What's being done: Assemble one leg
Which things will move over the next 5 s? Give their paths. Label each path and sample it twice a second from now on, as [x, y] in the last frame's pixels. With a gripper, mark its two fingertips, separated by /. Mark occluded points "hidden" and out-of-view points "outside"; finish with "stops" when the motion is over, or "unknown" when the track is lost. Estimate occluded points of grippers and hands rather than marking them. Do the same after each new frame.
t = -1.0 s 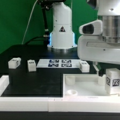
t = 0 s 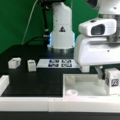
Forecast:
gripper: [102, 79]/outside [107, 79]/[118, 80] [111, 78]/[119, 82] [109, 75]/outside [104, 77]/outside [104, 79]/outside [110, 79]/outside [108, 78]/[118, 81] [110, 77]/[116, 81] [105, 75]/outside [103, 78]/outside

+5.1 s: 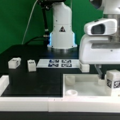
white table leg with tags: [113, 83] [113, 83] [113, 83] [113, 83] [113, 83] [113, 83] [113, 83] [113, 83] [112, 84] [106, 83] [104, 82]
white square tabletop: [89, 88] [89, 88] [89, 88] [89, 88] [89, 88] [89, 88] [89, 88] [89, 88] [89, 88] [85, 85] [84, 86]
gripper: [105, 79]/outside [104, 80]/outside [109, 79]/outside [108, 78]/[118, 81] [104, 76]/outside [101, 77]/outside [105, 79]/outside [104, 81]/[119, 76] [107, 79]/[117, 78] [106, 77]/[117, 79] [96, 75]/[108, 80]

